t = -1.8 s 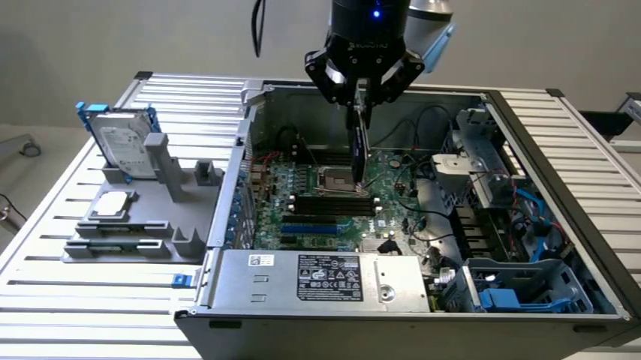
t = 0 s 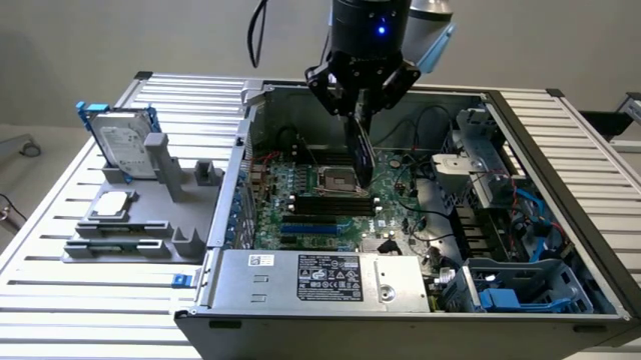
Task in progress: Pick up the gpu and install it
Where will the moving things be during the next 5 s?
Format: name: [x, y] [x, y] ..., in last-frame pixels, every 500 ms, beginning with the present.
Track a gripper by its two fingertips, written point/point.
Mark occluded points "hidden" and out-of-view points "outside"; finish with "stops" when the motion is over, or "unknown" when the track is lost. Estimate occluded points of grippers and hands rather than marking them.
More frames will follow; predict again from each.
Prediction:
graphics card: [358, 149] [356, 149] [355, 149] [354, 149] [353, 149] [351, 149] [349, 150] [348, 150] [346, 151] stops
gripper: [360, 131]/[348, 132] [359, 133]/[348, 135] [357, 135]/[347, 138] [356, 136]/[346, 140] [355, 138]/[345, 142] [353, 139]/[345, 144] [352, 141]/[344, 146] [351, 142]/[343, 148] [349, 143]/[343, 149] stops

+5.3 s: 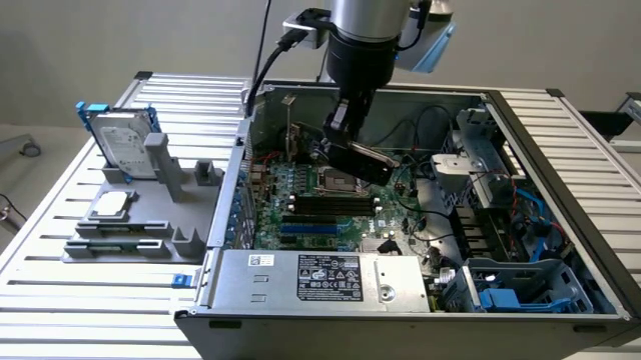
graphics card: [342, 154] [341, 155] [340, 157] [340, 158] [340, 159] [340, 160] [340, 163] [339, 166] [336, 170] [333, 174] [329, 177]
gripper: [346, 146]/[342, 154] [344, 148]/[341, 155] [343, 149]/[341, 157] [342, 150]/[341, 158] [342, 151]/[342, 159] [342, 152]/[342, 160] [342, 154]/[343, 162] [341, 157]/[342, 165] [337, 161]/[338, 169] [334, 166]/[335, 174] [331, 170]/[332, 178]

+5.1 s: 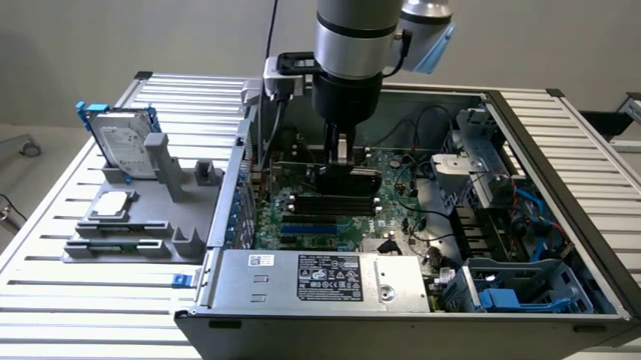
graphics card: [329, 178] [325, 182] [322, 187] [320, 190] [318, 194] [317, 198] [315, 200] [314, 202] [312, 203] stops
gripper: [331, 171]/[331, 180] [327, 175]/[328, 183] [325, 178]/[325, 187] [324, 183]/[325, 192] [323, 187]/[323, 196] [322, 190]/[322, 199] [320, 192]/[321, 201] [319, 193]/[320, 202] [318, 195]/[319, 204] stops

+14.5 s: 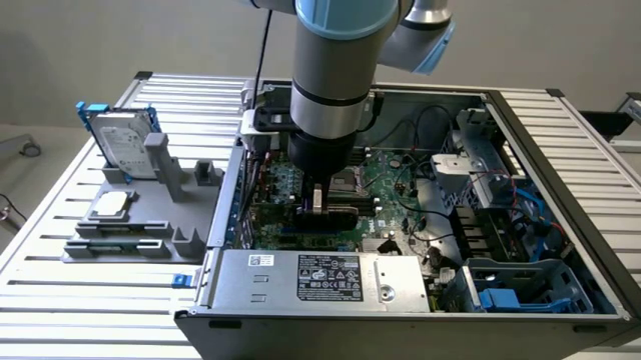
gripper: [309, 210]/[309, 219] [309, 210]/[309, 219] [308, 209]/[309, 218] [308, 209]/[309, 218] [308, 209]/[308, 218] [308, 205]/[308, 222] [308, 198]/[308, 221] [308, 188]/[309, 212] [308, 185]/[309, 209] [308, 187]/[309, 202] [308, 192]/[308, 194]

